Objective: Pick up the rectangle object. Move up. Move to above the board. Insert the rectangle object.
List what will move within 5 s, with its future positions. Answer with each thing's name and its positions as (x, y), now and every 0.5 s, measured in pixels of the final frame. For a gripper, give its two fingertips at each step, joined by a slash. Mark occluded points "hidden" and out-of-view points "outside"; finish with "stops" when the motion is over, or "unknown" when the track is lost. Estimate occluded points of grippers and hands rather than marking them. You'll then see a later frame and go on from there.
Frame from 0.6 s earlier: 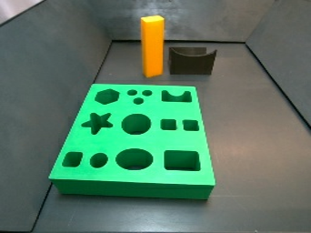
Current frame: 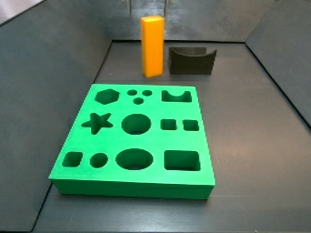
orange rectangular block: (153, 46) (152, 46) (152, 46) (153, 44) (152, 43) (152, 29) hidden hidden hidden hidden (147, 0)
gripper: (165, 17)/(133, 16) (169, 43)/(139, 44) (161, 45)/(147, 46) (162, 43)/(148, 44) (160, 42)/(147, 43) (161, 22)/(147, 23) (158, 3)/(143, 3) outside outside outside outside

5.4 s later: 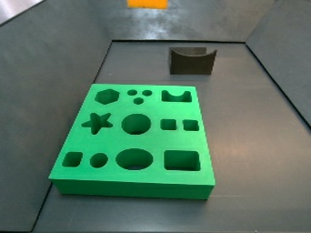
orange rectangular block: (149, 0) (164, 10) (177, 43) (190, 76) (196, 99) (199, 103) (196, 110) (192, 118) (188, 125) (193, 124) (199, 121)
green board with shaped holes: (136, 136) (136, 136) (136, 136) (136, 136) (136, 136) (136, 136) (136, 136) (133, 136) (131, 135) (137, 129) (146, 122)
gripper: outside outside (206, 64)/(173, 63) (220, 96)/(189, 94) (211, 105)/(180, 104) (221, 109)/(189, 108) (212, 116)/(182, 114) (210, 120)/(180, 118) (204, 128)/(176, 127) (201, 134)/(175, 133) (211, 125)/(186, 123)

